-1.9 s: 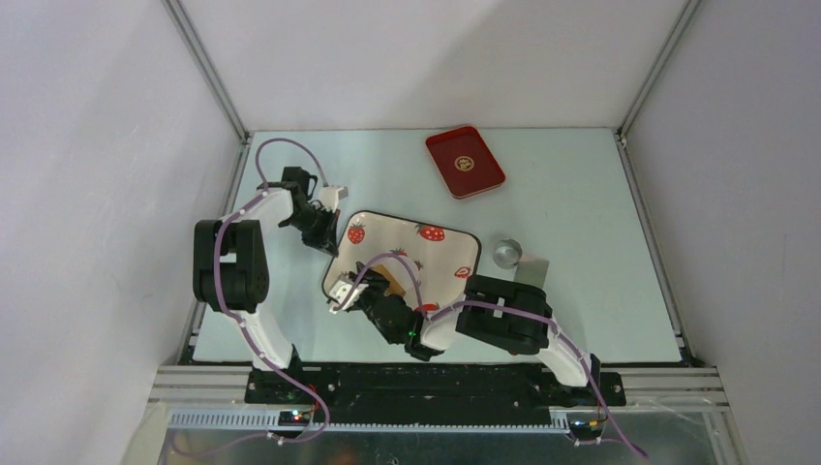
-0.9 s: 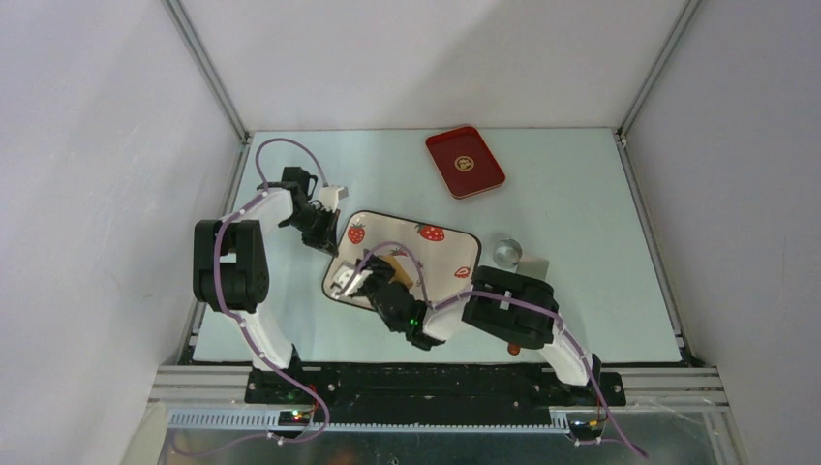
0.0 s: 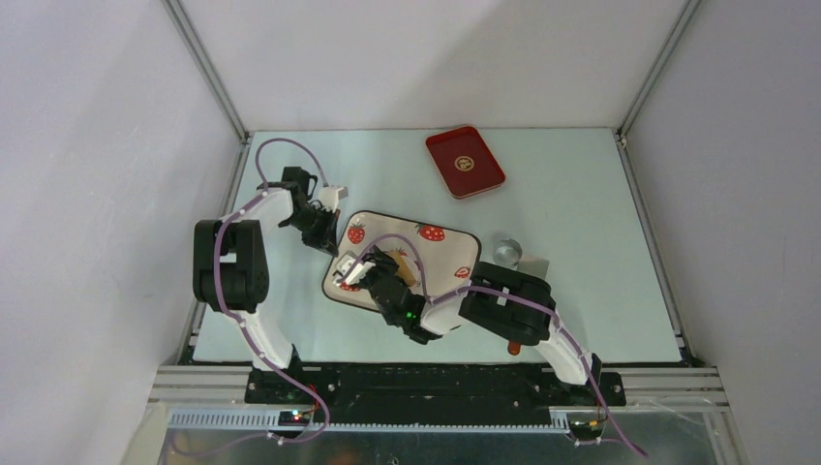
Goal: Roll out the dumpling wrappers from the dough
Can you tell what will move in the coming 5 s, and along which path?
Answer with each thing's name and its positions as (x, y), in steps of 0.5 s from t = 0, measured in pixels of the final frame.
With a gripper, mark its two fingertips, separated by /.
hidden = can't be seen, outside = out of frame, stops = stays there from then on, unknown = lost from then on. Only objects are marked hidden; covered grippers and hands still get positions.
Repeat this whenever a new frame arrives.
robot's right gripper: (364, 251)/(370, 245) (361, 255)/(367, 248) (351, 265)/(357, 258) (353, 261)/(359, 254) (382, 235)/(390, 231) (377, 243)/(384, 238) (374, 246)/(381, 241) (371, 248)/(378, 243) (368, 250)/(374, 245) (365, 253)/(371, 247) (363, 255)/(369, 249)

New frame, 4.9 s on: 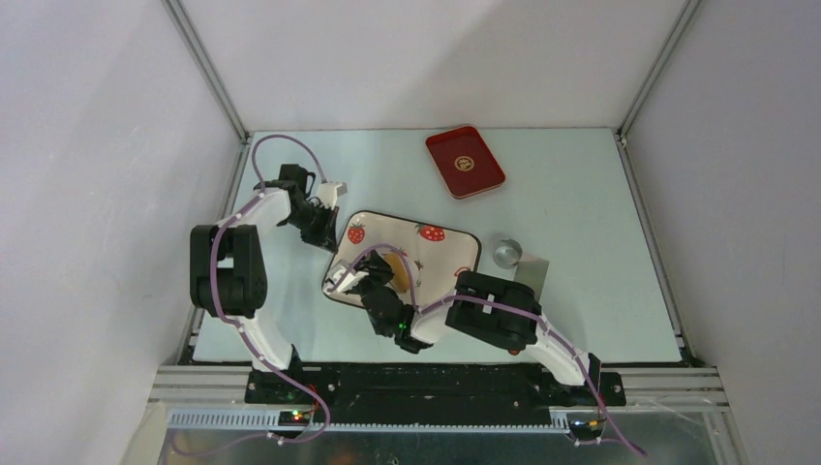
wooden dough roller: (385, 277) (383, 279) (381, 282) (378, 285) (376, 288) (374, 290) (372, 293) (375, 281) (396, 247) (412, 252) (405, 266)
robot's right gripper: (363, 254)/(369, 249) (361, 256)/(367, 250) (359, 258)/(365, 252) (354, 262)/(360, 256) (350, 266)/(356, 259) (347, 268)/(353, 262) (344, 274)/(349, 267) (338, 275)/(343, 268) (378, 197)/(386, 191) (405, 222)/(413, 216) (388, 250)/(395, 244)

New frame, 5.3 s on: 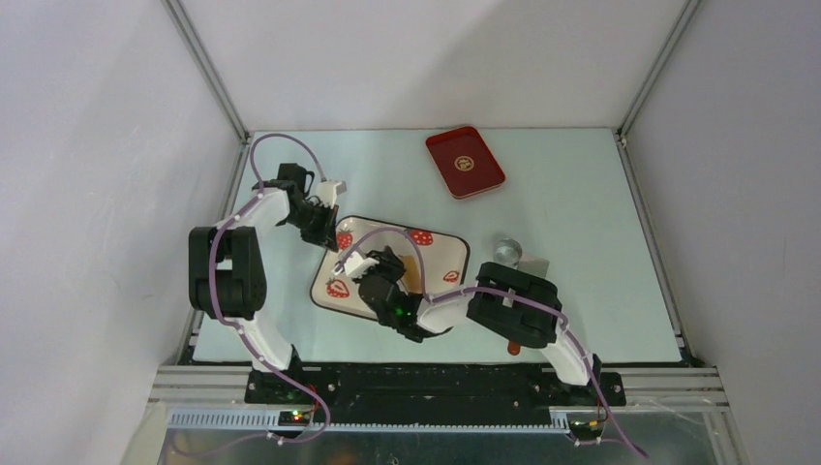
wooden dough roller: (395, 274) (390, 265) (381, 275) (373, 284) (366, 292) (368, 289) (371, 287) (372, 286) (373, 283) (377, 280) (383, 277)
robot's right gripper: (379, 253)/(386, 247) (374, 236)/(380, 231) (349, 232)/(357, 227) (339, 267)/(345, 261) (339, 267)/(345, 261) (342, 265)/(349, 259) (346, 258)/(353, 253) (348, 257)/(355, 251) (349, 254)/(356, 249) (352, 251)/(360, 246) (364, 244)/(372, 239)

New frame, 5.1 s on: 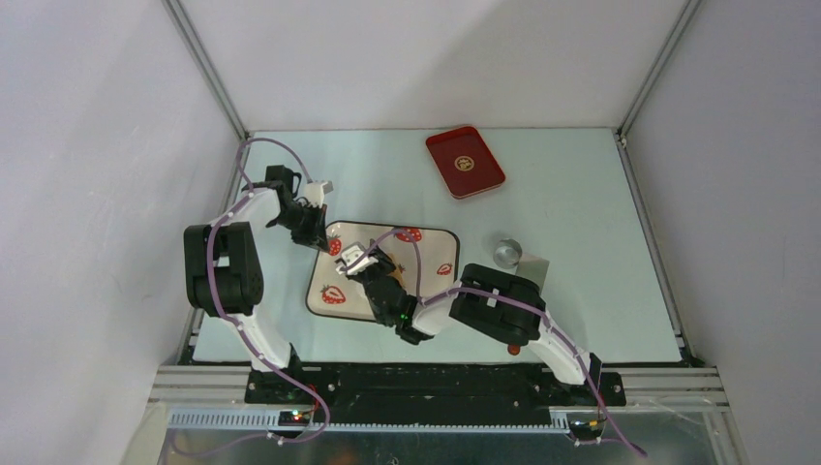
wooden dough roller: (384, 276) (386, 275) (382, 277) (377, 282) (373, 287) (369, 291) (366, 296) (363, 301) (369, 289) (399, 243) (390, 276)
robot's right gripper: (364, 244)/(372, 239) (366, 242)/(374, 237) (360, 248)/(367, 243) (352, 257)/(359, 250) (347, 261)/(353, 255) (337, 272)/(343, 265) (334, 279)/(339, 272) (329, 288)/(334, 281) (334, 276)/(339, 268) (372, 213)/(379, 207) (364, 256)/(369, 249)

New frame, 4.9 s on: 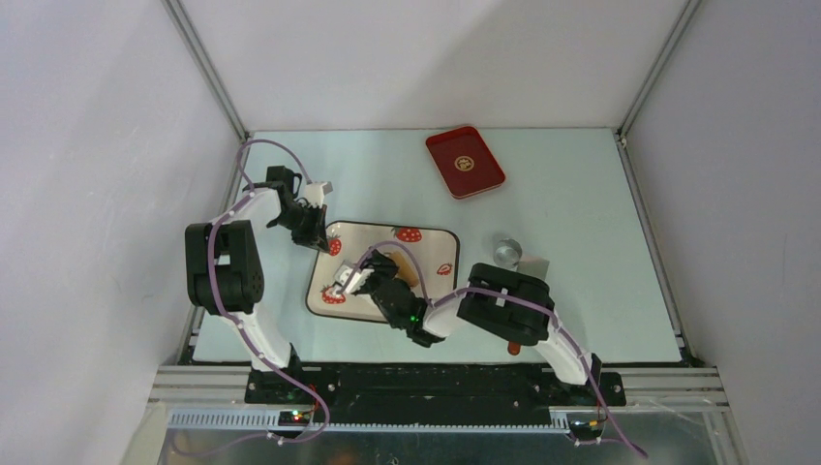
wooden dough roller: (391, 275) (381, 284) (374, 291) (367, 299) (362, 307) (381, 254) (402, 248) (483, 212) (526, 210) (520, 217) (518, 220)
robot's left gripper: (330, 250)/(330, 250) (329, 250)/(329, 250) (329, 250)/(329, 250) (328, 249)/(328, 249) (328, 249)/(328, 249) (328, 249)/(328, 249) (322, 247)/(333, 248) (301, 227)/(329, 231) (296, 218)/(326, 226) (292, 227)/(323, 232) (289, 233)/(321, 236)
robot's right gripper: (364, 254)/(369, 247) (351, 268)/(355, 260) (342, 278)/(346, 271) (336, 286)/(340, 279) (330, 295)/(334, 288) (350, 235)/(355, 228) (380, 222)/(386, 215) (470, 181)/(478, 177) (537, 185)/(544, 182) (526, 194)/(533, 190) (501, 188)/(528, 172)

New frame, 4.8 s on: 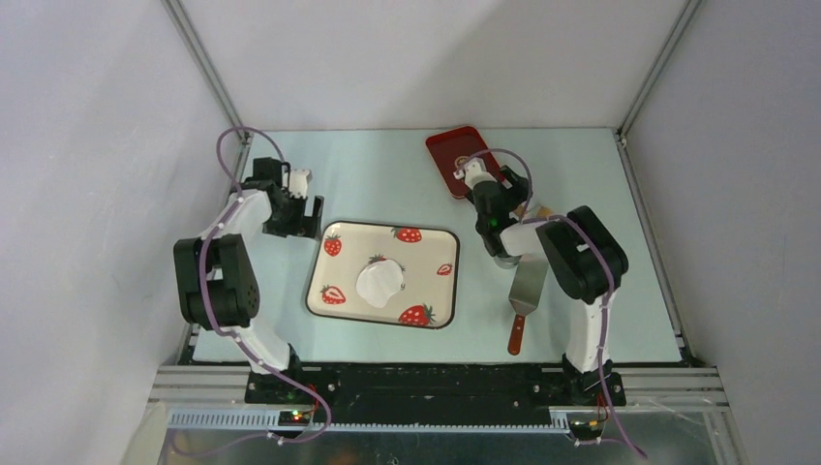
round metal cutter: (507, 253) (507, 253) (507, 253) hidden hidden hidden hidden hidden (374, 268) (375, 272) (377, 275)
robot's left gripper: (289, 235)/(320, 238) (295, 233)/(326, 237) (305, 237)/(333, 242) (315, 244)/(331, 246) (325, 236)/(325, 236) (322, 229)/(325, 229) (290, 222)/(310, 224) (273, 241)/(300, 240) (269, 241)/(296, 240) stops
robot's right gripper: (503, 193)/(526, 179) (505, 183)/(537, 167) (496, 228)/(520, 207) (497, 274)/(513, 252) (500, 270)/(506, 262) (494, 266)/(494, 265) (448, 246)/(448, 246) (373, 262)/(373, 262) (367, 282)/(367, 282) (370, 291)/(370, 291) (372, 290)/(372, 290)

